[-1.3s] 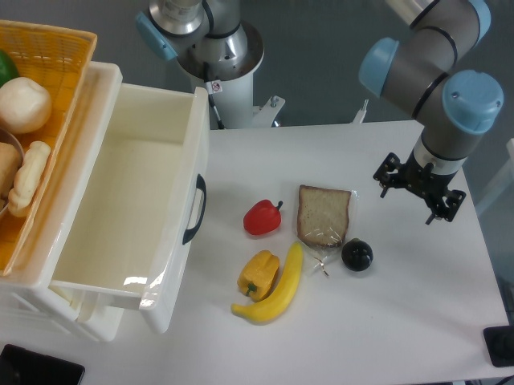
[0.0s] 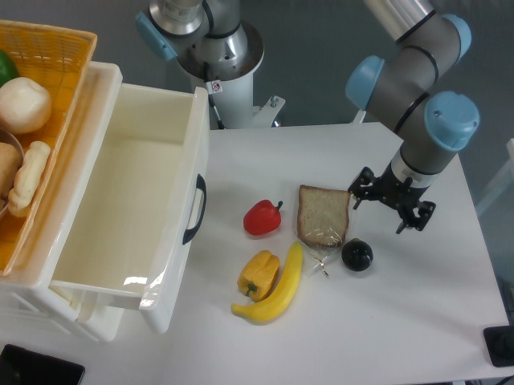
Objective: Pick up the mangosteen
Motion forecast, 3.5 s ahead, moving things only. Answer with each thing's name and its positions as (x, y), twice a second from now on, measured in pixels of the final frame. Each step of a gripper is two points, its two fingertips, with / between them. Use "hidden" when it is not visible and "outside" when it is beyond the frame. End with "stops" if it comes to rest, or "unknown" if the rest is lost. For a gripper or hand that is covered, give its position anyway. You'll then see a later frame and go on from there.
dark round mangosteen: (357, 255) (357, 255) (357, 255) (357, 255) (359, 256) (372, 256) (404, 241) (434, 217)
gripper: (398, 227)/(359, 205) (389, 249)/(351, 227) (383, 260)/(346, 237) (378, 266)/(343, 245) (371, 265)/(347, 250) (371, 261)/(360, 254) (407, 253)/(396, 246) (447, 217)/(437, 211)

